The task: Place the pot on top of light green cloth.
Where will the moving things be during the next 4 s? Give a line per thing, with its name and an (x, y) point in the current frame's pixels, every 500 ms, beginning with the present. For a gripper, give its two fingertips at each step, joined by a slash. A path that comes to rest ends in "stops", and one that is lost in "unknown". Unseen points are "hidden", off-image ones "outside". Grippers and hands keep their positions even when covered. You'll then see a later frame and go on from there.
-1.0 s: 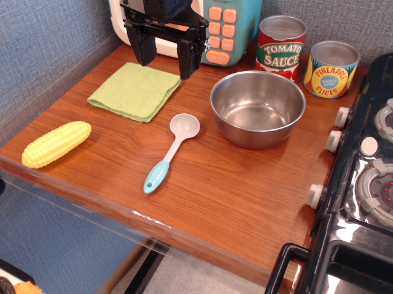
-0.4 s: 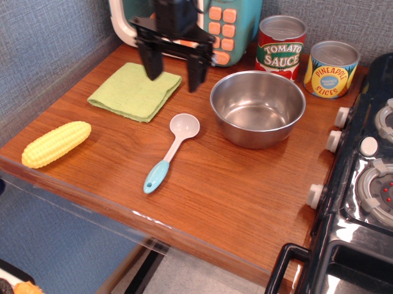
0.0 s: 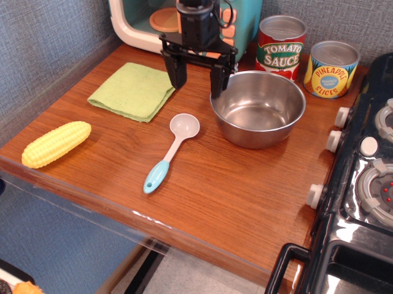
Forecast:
silver metal pot: (257, 108) (257, 108) (270, 114) (238, 84) (146, 67) (125, 62) (136, 71) (137, 75) (137, 75)
black robot gripper: (179, 88)/(216, 98) (202, 98)/(227, 107) (221, 110)/(229, 113) (189, 79)/(197, 82) (99, 65)/(108, 68) (84, 64)/(92, 65) (94, 67)/(109, 70) (95, 54)/(127, 60) (112, 56)/(144, 68)

